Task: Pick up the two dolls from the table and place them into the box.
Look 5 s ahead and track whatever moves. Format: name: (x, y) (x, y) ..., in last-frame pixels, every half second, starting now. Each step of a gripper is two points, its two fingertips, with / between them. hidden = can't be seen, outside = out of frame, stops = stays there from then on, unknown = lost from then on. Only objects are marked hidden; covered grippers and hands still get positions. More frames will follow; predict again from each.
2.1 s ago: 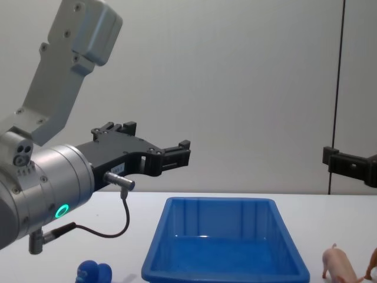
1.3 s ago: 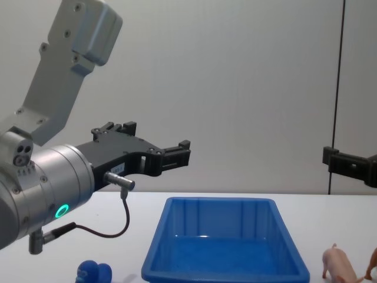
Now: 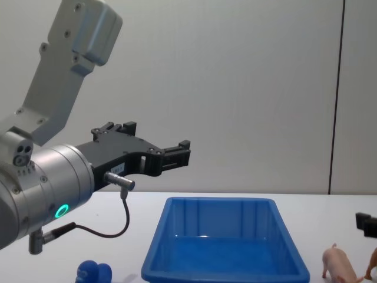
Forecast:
brown toy animal: (375, 264) (375, 264) (375, 264) (375, 264) (374, 254) (365, 206) (311, 167) (255, 217) (256, 258) (262, 274) (262, 274)
robot's right gripper: (358, 224)/outside (366, 253)/outside (367, 269)/outside (376, 274)/outside outside (365, 214)/outside (298, 170)/(317, 163) (240, 192)/(259, 184) (213, 213)/(252, 195) (231, 197)/(276, 179) (276, 204)/(321, 187)

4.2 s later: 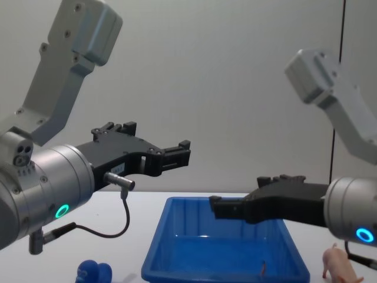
pink toy pig: (340, 267) (340, 267) (340, 267) (340, 267) (340, 267) (340, 267) (341, 265) (337, 237) (306, 188) (263, 218) (241, 253)
robot's right gripper: (213, 207)/(258, 187) (248, 196)/(293, 179) (292, 212)/(337, 195) (314, 237)/(359, 219) (320, 271)/(364, 253) outside/(364, 273) outside/(356, 282) (334, 264)/(351, 259) (303, 198)/(320, 194) (255, 194)/(271, 190) (224, 210)/(259, 200)

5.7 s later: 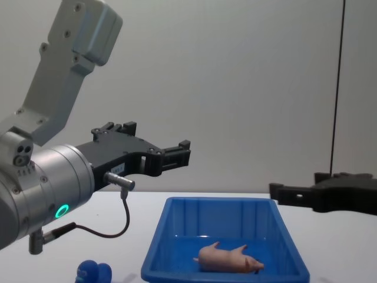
blue toy figure: (94, 275) (94, 275) (94, 275) (94, 275) (94, 275) (94, 275) (94, 275) (91, 274) (83, 262) (102, 221) (146, 184)
robot's left gripper: (131, 127)/(182, 145) (126, 129)/(177, 147) (92, 157)/(143, 175) (69, 205)/(118, 221) (63, 240)/(108, 257) (66, 253)/(107, 273) (71, 261)/outside (76, 265)/(98, 279) (70, 260)/(85, 269) (79, 205)/(91, 211) (139, 165)/(147, 170)
robot's right gripper: (272, 194)/(314, 182) (295, 193)/(336, 181) (302, 193)/(343, 180) stops

